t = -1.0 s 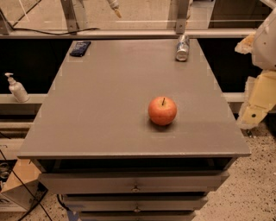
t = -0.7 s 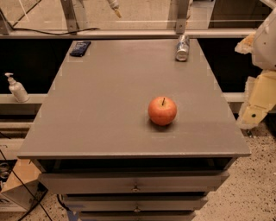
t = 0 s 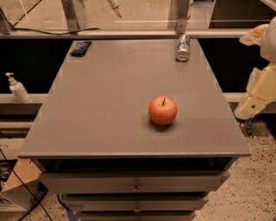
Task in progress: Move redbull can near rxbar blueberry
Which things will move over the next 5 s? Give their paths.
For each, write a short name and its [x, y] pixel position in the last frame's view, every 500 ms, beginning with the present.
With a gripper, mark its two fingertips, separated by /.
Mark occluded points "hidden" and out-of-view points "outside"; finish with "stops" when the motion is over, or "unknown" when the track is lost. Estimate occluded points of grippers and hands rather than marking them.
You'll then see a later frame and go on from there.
robot gripper: [238, 114]/[241, 40] [222, 99]/[229, 30] [208, 84]/[221, 22] [200, 76]/[218, 21] [199, 78]/[219, 23] [188, 69]/[216, 21] [179, 60]/[211, 22] [175, 58]/[207, 28] [172, 57]/[204, 31] [167, 58]/[197, 35] [160, 58]/[188, 41]

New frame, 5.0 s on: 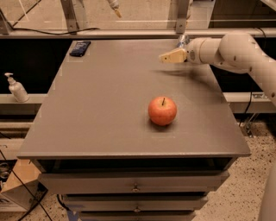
silver and blue Red Bull can: [183, 47] [182, 47] [179, 47] [172, 43] [157, 33] [151, 29] [144, 28] [129, 33] [113, 37] [102, 42] [93, 49]
robot gripper: [160, 58]/[188, 41] [162, 57]/[186, 43] [168, 54]/[184, 46] [166, 50]/[179, 42] [157, 41]/[168, 33] [152, 37]/[164, 29] [146, 37]/[159, 28] [132, 41]/[142, 30] [117, 44]/[125, 32] [107, 49]/[116, 36] [99, 55]/[107, 43]

